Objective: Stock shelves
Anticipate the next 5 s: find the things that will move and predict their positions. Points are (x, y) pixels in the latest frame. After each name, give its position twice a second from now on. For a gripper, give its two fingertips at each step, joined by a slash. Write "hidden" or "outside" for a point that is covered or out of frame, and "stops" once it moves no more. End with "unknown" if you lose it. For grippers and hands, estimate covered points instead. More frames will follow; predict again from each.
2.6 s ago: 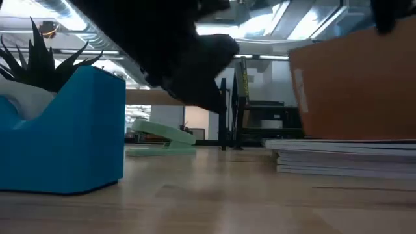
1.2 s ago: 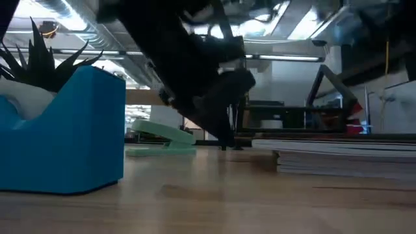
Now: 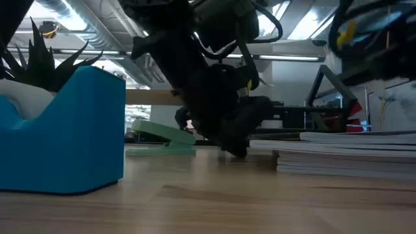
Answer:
stack of thin notebooks: (344, 157) (346, 157) (348, 157) (350, 157) (353, 157) stops
left gripper: (244, 157)/(238, 155) (261, 159)/(255, 157) (273, 163)/(267, 161) (283, 168)/(277, 165) (287, 169)/(281, 167) (265, 163)/(260, 160) (247, 156)/(242, 154) (255, 147)/(249, 146) (252, 152)/(247, 149) (258, 155)/(254, 152) (267, 150)/(262, 148)

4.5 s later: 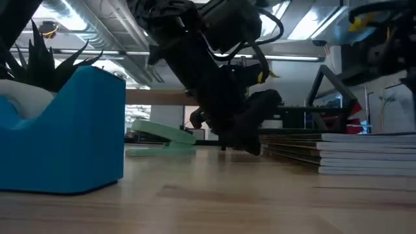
left gripper: (258, 155)/(254, 152) (267, 150)/(262, 148) (271, 148)/(266, 146) (266, 151)/(262, 148) (265, 152)/(261, 150) (267, 153)/(263, 151) (266, 156)/(261, 154) (265, 159)/(260, 156) (206, 97)/(201, 96) (165, 49)/(159, 49) (168, 47)/(162, 48)
right gripper: outside outside outside outside outside outside outside outside outside (263, 24)/(276, 26) (240, 42)/(254, 46)

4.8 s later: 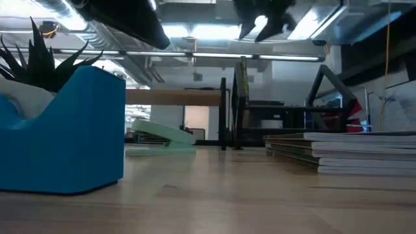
black paperback The Outsiders: (243, 94) (243, 94) (243, 94) (247, 87) (270, 65) (309, 46) (336, 49) (351, 62) (353, 84) (352, 103) (342, 119)
left gripper: (168, 47)/(162, 47) (167, 47)/(162, 48) (167, 47)/(161, 48) (167, 47)/(161, 48) (175, 40)/(169, 39) (231, 29)/(223, 24) (294, 36)/(287, 26) (289, 60)/(287, 49) (264, 92)/(260, 86) (204, 101)/(198, 99) (197, 99)/(192, 98)
right gripper: (240, 38)/(256, 42) (239, 49)/(252, 52) (239, 59)/(247, 62) (244, 56)/(249, 56) (260, 28)/(266, 27) (276, 2)/(283, 1) outside outside (287, 82)/(295, 75) (271, 122)/(279, 116) (273, 90)/(278, 83)

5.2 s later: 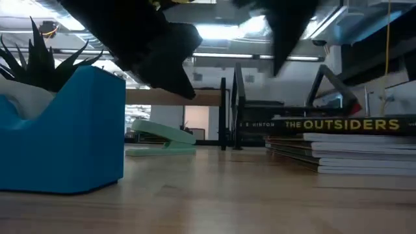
black paperback The Outsiders: (338, 125) (338, 125) (338, 125) (341, 126) (343, 127) (344, 127) (344, 127) (349, 127) (351, 127) stops
left gripper: (194, 98)/(189, 97) (218, 110)/(213, 108) (242, 121)/(237, 118) (250, 124)/(245, 121) (258, 126)/(253, 124) (266, 139)/(261, 137) (274, 157)/(268, 155) (284, 165)/(278, 163) (288, 165)/(281, 164) (295, 160)/(289, 158) (276, 161)/(271, 159)

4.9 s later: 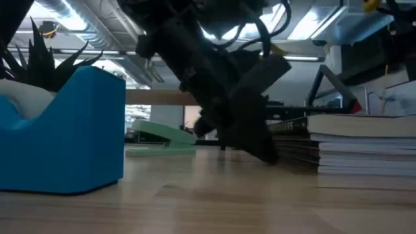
left gripper: (276, 164)/(271, 161) (277, 151)/(272, 149) (270, 146)/(265, 143) (265, 142)/(260, 140) (260, 131)/(255, 129) outside outside (92, 19)/(88, 18) (100, 24)/(96, 24) (109, 28)/(105, 30) (114, 45)/(110, 49)
right gripper: outside outside outside (406, 133)/(412, 131) (407, 132)/(413, 130) outside outside (361, 22)/(365, 25) (355, 25)/(359, 28) (348, 28)/(352, 31) (327, 56)/(332, 59)

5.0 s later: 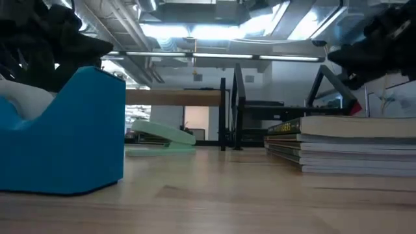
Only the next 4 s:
left gripper: (114, 45)/(110, 49) (88, 42)/(84, 47) (101, 36)/(98, 40) (103, 47)/(99, 50) stops

